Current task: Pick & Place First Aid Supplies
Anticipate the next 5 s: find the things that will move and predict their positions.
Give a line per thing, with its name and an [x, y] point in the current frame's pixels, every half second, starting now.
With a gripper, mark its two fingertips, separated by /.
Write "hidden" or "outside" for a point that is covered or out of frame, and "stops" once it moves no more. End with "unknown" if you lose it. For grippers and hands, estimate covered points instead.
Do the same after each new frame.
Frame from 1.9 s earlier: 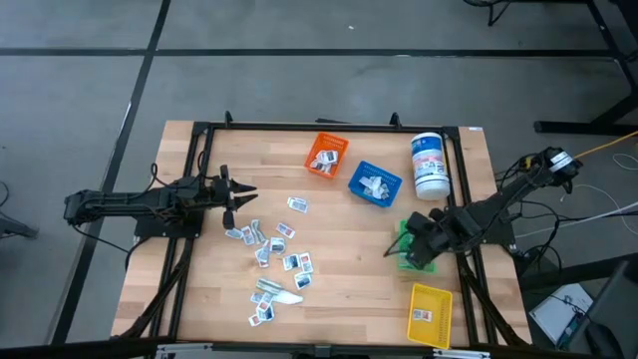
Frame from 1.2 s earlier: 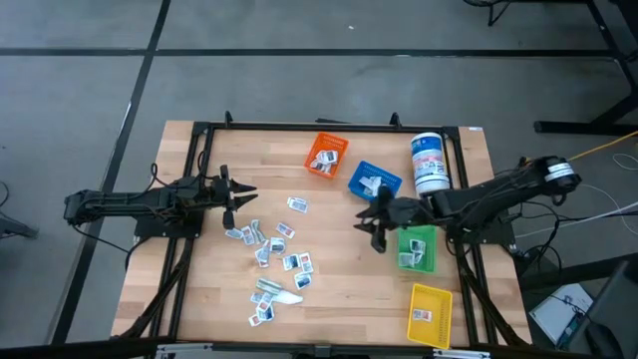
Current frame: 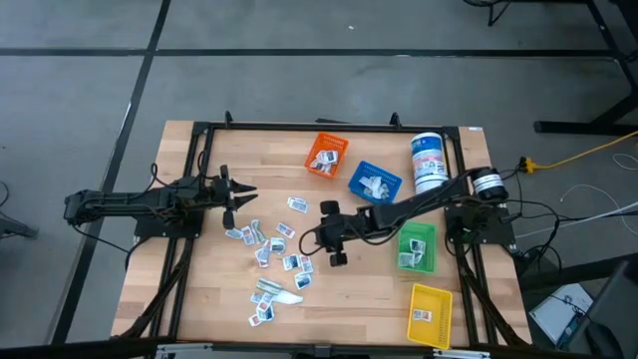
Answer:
white and grey packet: [278, 244] [278, 244] [278, 244] [278, 244] [278, 244] [278, 244] [279, 242] [281, 235] [288, 203] [300, 176] [317, 164]
robot's right gripper: [315, 243]/[313, 232] [310, 256]/[307, 246] [293, 268]/[289, 258] [279, 260]/[276, 250] [284, 249]/[280, 240] [284, 249]/[281, 241] [282, 245]/[282, 244] [285, 238]/[285, 238] [290, 205]/[290, 205] [303, 167]/[303, 167] [323, 158]/[323, 158]

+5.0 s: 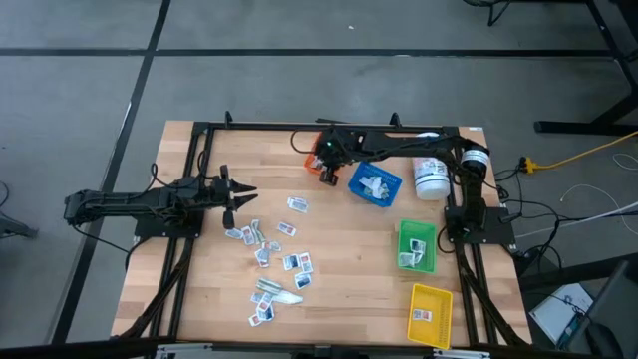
blue and white packet: [291, 262] [291, 262] [291, 262] [291, 262] [291, 262] [291, 262] [291, 263] [291, 261] [292, 258] [305, 257] [348, 251]
robot's right gripper: [323, 158]/[323, 158] [321, 164]/[324, 157] [301, 182]/[304, 170] [293, 217]/[293, 203] [295, 253]/[291, 239] [289, 266]/[285, 253] [292, 272]/[288, 260] [292, 263]/[291, 262] [292, 260]/[292, 260] [304, 260]/[304, 260] [352, 255]/[352, 254]

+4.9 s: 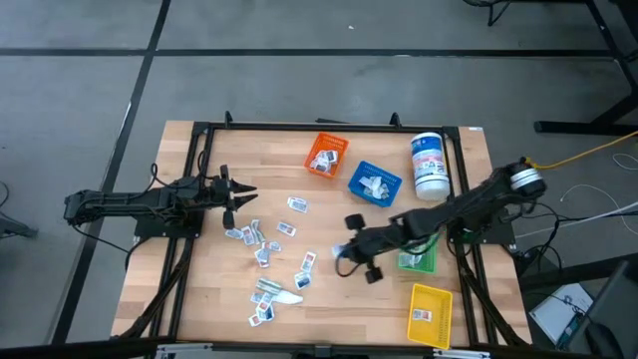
blue and white packet: [339, 251] [383, 250] [407, 250] [411, 251] hidden hidden [410, 249] stops
robot's right gripper: [341, 254]/[341, 254] [387, 256]/[387, 256] [410, 246]/[410, 246] [410, 246]/[410, 245] [408, 246]/[410, 240] [385, 244]/[386, 236] [360, 239]/[360, 231] [344, 244]/[341, 236] [320, 236]/[318, 229] [298, 239]/[296, 232] [288, 238]/[287, 230]

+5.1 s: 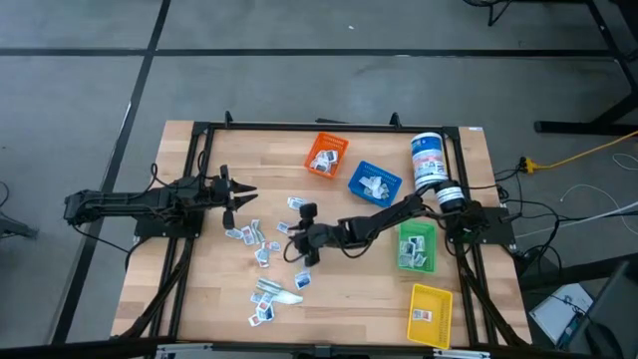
robot's right gripper: [289, 235]/[288, 227] [290, 227]/[291, 219] [284, 227]/[285, 220] [285, 226]/[286, 224] [294, 230]/[294, 230] [316, 245]/[316, 245] [358, 270]/[358, 270] [397, 278]/[397, 277] [420, 281]/[420, 280] [430, 309]/[430, 309] [423, 311]/[424, 305]

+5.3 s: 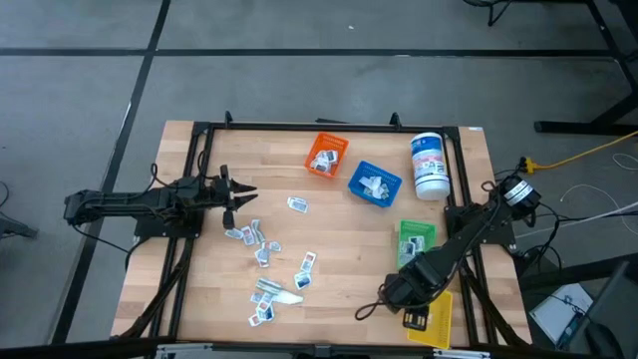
white bandage packet: [298, 202] [298, 202] [298, 202] [298, 202] [298, 202] [298, 203] [297, 205] [298, 209] [301, 216] hidden [334, 232]
robot's right gripper: [416, 312]/[417, 302] [379, 294]/[378, 285] [341, 240]/[341, 231] [320, 221]/[321, 212] [300, 215]/[300, 206] [296, 203]/[298, 195] [295, 209]/[297, 201] [296, 211]/[296, 210] [307, 225]/[307, 225] [327, 236]/[328, 235] [332, 238]/[335, 229]

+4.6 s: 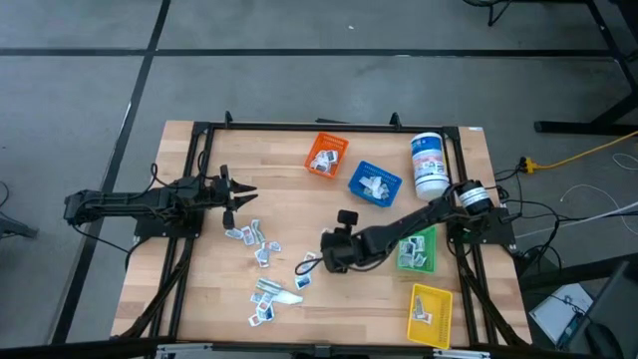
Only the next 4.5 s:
robot's right gripper: [329, 236]/[330, 233] [332, 238]/[335, 229] [339, 235]/[341, 230] [364, 249]/[365, 243] [383, 274]/[383, 270] [380, 278]/[380, 274] [381, 287]/[380, 278] [377, 288]/[376, 276] [376, 282]/[375, 276] [375, 281]/[375, 281]

